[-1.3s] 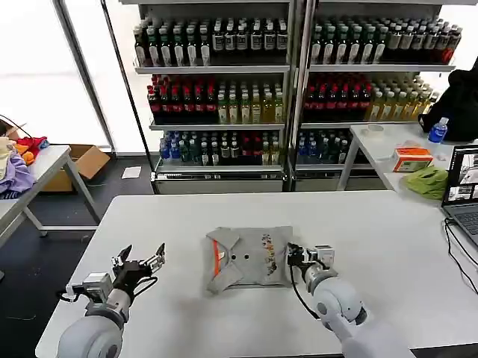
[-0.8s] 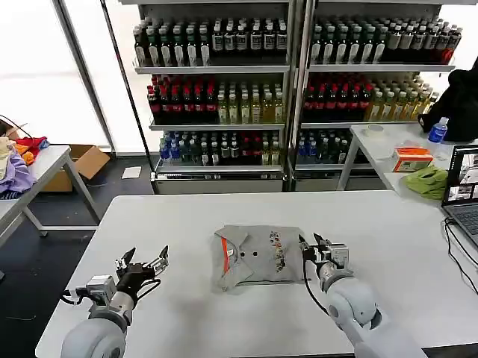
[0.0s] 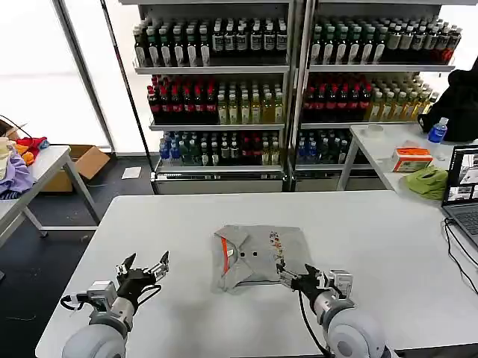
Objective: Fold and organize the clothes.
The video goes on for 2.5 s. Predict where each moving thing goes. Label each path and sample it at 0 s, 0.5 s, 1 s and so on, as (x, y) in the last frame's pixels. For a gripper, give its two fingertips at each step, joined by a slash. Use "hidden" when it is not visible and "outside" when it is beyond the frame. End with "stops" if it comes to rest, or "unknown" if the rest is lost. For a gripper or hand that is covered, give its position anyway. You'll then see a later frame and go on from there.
robot's left gripper: (139, 252)/(166, 250) (139, 254)/(166, 252) (139, 255)/(166, 253) (136, 252)/(163, 248) (132, 245)/(160, 242) (131, 240)/(160, 239)
robot's right gripper: (280, 261)/(305, 261) (281, 270)/(305, 271) (285, 263)/(309, 266) (330, 224)/(358, 223) (358, 225)/(389, 225) (363, 229)/(395, 229)

